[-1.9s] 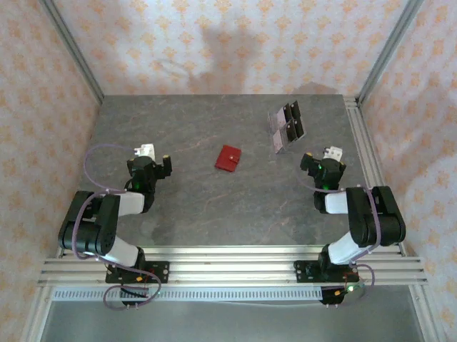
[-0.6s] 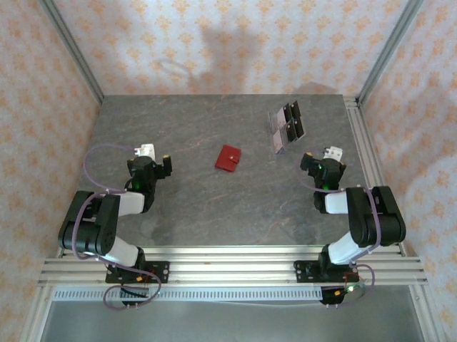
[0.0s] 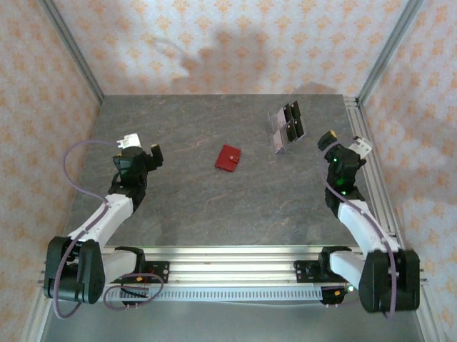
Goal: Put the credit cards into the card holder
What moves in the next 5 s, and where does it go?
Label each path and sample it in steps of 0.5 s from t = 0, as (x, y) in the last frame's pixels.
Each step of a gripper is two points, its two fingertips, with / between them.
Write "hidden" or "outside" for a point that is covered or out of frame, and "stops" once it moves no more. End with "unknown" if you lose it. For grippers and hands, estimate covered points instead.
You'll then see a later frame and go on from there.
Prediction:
robot's left gripper: (126, 153)/(152, 147) (138, 147)/(164, 138) (153, 157)/(179, 150) (161, 156)/(185, 149) (161, 157)/(186, 150) (163, 157)/(187, 150) (164, 157)/(188, 150) (166, 158)/(189, 150) (169, 160)/(192, 152) (171, 164)/(194, 155) (185, 165)/(208, 158)
robot's right gripper: (333, 134)/(354, 150) (292, 131)/(307, 141) (247, 145)/(259, 150) (231, 144)/(243, 147) (229, 146)/(241, 148) (229, 152)/(238, 152) (227, 154)/(237, 154) (232, 157)/(232, 157) (233, 162)/(233, 162) (234, 163)/(239, 163) (248, 143)/(258, 147)

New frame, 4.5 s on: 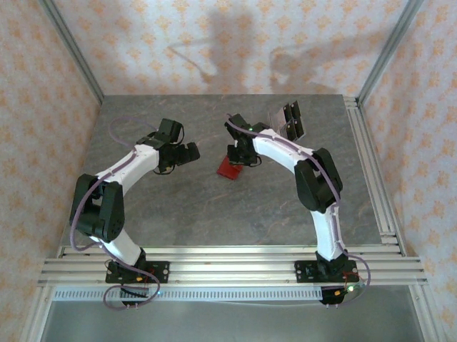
robot's left gripper: (171, 164)/(194, 155) (186, 165)/(208, 158) (206, 163)/(226, 161) (209, 163)/(228, 163) (213, 164)/(229, 164) (220, 166)/(231, 165) (226, 170)/(234, 168) (227, 168)/(235, 166) (215, 158)/(227, 156) stops
robot's right gripper: (234, 163)/(239, 163) (249, 143)/(258, 146) (250, 134)/(259, 139) (248, 148)/(255, 153) (244, 151)/(248, 155) (242, 154)/(246, 157) (243, 154)/(246, 157) (240, 152)/(246, 157) (242, 158)/(250, 163) (245, 164)/(245, 164) (245, 166)/(245, 166)

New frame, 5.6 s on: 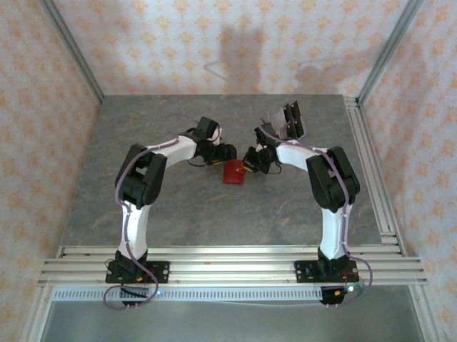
red card holder: (234, 172) (236, 172) (238, 170) (234, 162) (232, 159) (232, 160) (231, 162) (231, 166) (231, 172) (232, 178) (234, 179)
robot's left gripper: (222, 160)/(235, 157) (230, 160)/(240, 156) (235, 158)/(237, 157) (234, 147)/(234, 147) (230, 147)/(231, 147) (230, 147)/(231, 146) (230, 147)/(231, 146) (229, 147)/(230, 147) (218, 162)/(229, 159) (213, 165)/(226, 161) (212, 163)/(225, 160)
robot's right gripper: (245, 167)/(245, 167) (245, 167)/(245, 167) (247, 167)/(247, 167) (247, 154)/(256, 159) (233, 156)/(244, 159) (234, 158)/(244, 161) (237, 161)/(237, 161) (251, 166)/(251, 166) (243, 167)/(243, 167) (239, 167)/(239, 167) (238, 161)/(238, 161)

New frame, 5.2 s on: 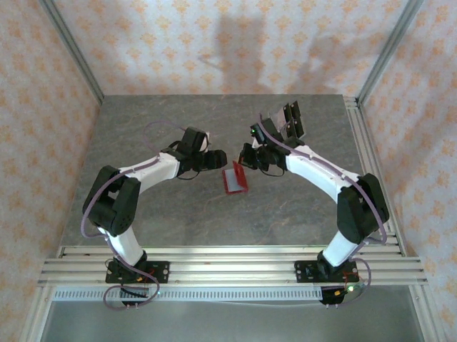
red card holder: (235, 179) (238, 178) (244, 178) (243, 178) (245, 178) (250, 179) stops
robot's left gripper: (211, 163)/(225, 160) (207, 168)/(221, 165) (208, 172)/(222, 170) (209, 170)/(223, 169) (206, 170)/(220, 169) (217, 166)/(231, 164) (227, 168)/(238, 166) (233, 167)/(238, 166) (236, 165)/(237, 164) (236, 159)/(240, 158) (228, 167)/(237, 164)
robot's right gripper: (241, 162)/(241, 162) (270, 171)/(270, 171) (276, 187)/(282, 189) (263, 162)/(269, 164) (255, 185)/(255, 185) (259, 185)/(259, 185) stops

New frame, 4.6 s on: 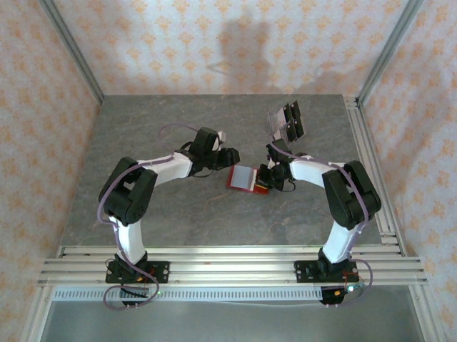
robot's left gripper: (232, 161)/(239, 158) (228, 170)/(237, 167) (232, 171)/(238, 169) (234, 166)/(238, 164) (235, 166)/(237, 165) (236, 164)/(236, 164) (228, 163)/(228, 163) (239, 167)/(239, 166) (239, 170)/(239, 170) (231, 174)/(231, 174) (230, 174)/(231, 174)
robot's right gripper: (259, 186)/(259, 186) (259, 186)/(259, 186) (259, 186)/(259, 186) (259, 186)/(259, 186) (259, 186)/(259, 186) (257, 184)/(259, 185) (259, 178)/(265, 180) (259, 181)/(261, 182) (260, 180)/(263, 181) (256, 171)/(263, 173) (249, 175)/(258, 177)

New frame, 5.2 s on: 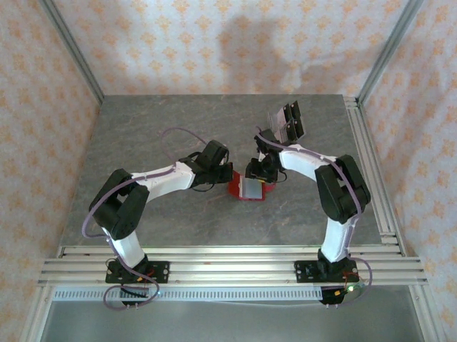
red card holder: (248, 186) (246, 187) (244, 187) (240, 189) (234, 193) (231, 196) (231, 196) stops
robot's left gripper: (230, 174)/(230, 174) (214, 178)/(226, 177) (208, 184)/(219, 183) (201, 185)/(217, 184) (202, 179)/(219, 178) (202, 185)/(219, 184) (202, 192)/(218, 191) (191, 192)/(207, 191) (194, 193)/(211, 190) (197, 197)/(214, 194) (200, 192)/(217, 189)
robot's right gripper: (249, 177)/(258, 179) (248, 179)/(257, 181) (240, 180)/(249, 182) (232, 180)/(241, 183) (224, 179)/(233, 182) (221, 183)/(230, 186) (220, 185)/(229, 188) (210, 187)/(219, 190) (231, 182)/(241, 181) (231, 191)/(241, 190) (223, 196)/(232, 198)

